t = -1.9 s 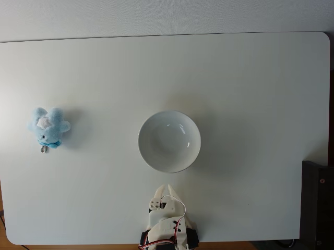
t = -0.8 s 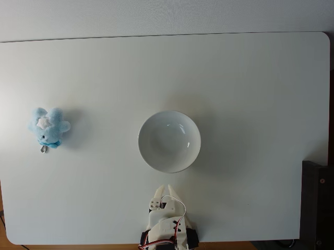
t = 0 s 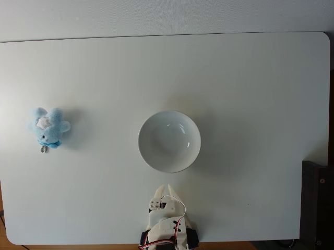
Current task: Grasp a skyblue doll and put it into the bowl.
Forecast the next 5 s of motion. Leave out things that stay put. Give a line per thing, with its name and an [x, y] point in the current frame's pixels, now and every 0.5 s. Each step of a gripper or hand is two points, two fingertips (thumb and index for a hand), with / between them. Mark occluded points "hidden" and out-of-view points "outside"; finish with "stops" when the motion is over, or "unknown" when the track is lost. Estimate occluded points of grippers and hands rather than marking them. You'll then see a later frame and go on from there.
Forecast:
gripper: [166, 176]/[166, 176] [166, 176]/[166, 176] [166, 177]/[165, 177] [165, 188]/[164, 188] [163, 204]/[162, 204] [161, 203]/[147, 205] [161, 218]/[90, 226] [139, 208]/[61, 227] [77, 154]/[8, 190] [39, 109]/outside [46, 107]/[14, 142]

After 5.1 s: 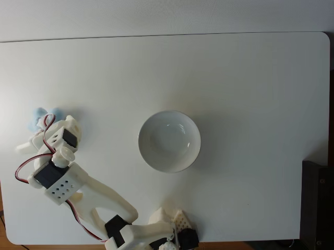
sky-blue plush doll: [49, 128] [49, 128] [48, 127] [47, 129] [46, 130] [47, 129] [49, 126] [49, 125] [47, 117] [46, 103] [68, 103]
human hand: outside outside outside outside [319, 132]/[313, 130] [324, 123]/[323, 121] [329, 123]/[332, 123] outside outside outside outside
gripper: [45, 110]/[16, 145] [39, 110]/[14, 144] [34, 112]/[16, 146] [42, 114]/[24, 147] [42, 114]/[25, 147] [45, 108]/[34, 128] [42, 107]/[39, 113] [39, 106]/[35, 112] [22, 95]/[18, 102] [13, 79]/[8, 86] [59, 72]/[50, 79]

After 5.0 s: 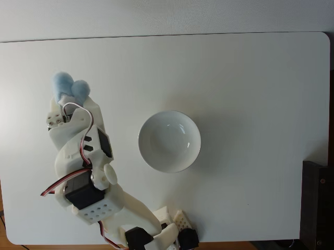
sky-blue plush doll: [68, 103] [130, 114] [144, 131] [160, 140] [174, 141] [176, 140] [174, 138] [173, 136] stops
gripper: [59, 72]/[50, 79] [132, 80]/[120, 84] [148, 98]/[138, 102] [162, 113]/[153, 116] [175, 115]/[167, 117] [186, 119]/[178, 120] [176, 121]/[169, 122] [177, 121]/[168, 122] [177, 121]/[150, 126] [180, 122]/[138, 127] [178, 177]/[136, 176]

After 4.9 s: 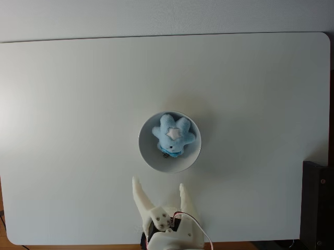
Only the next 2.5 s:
sky-blue plush doll: [173, 135] [173, 135] [173, 135] [202, 141] [207, 148] [207, 148]
white ceramic bowl: [170, 142] [170, 142] [170, 142] [196, 143] [201, 147] [201, 147]
gripper: [178, 168]/[136, 168] [175, 188]/[142, 183] [175, 155]/[150, 148] [176, 151]/[172, 150] [177, 149]/[167, 147] [178, 154]/[166, 153]

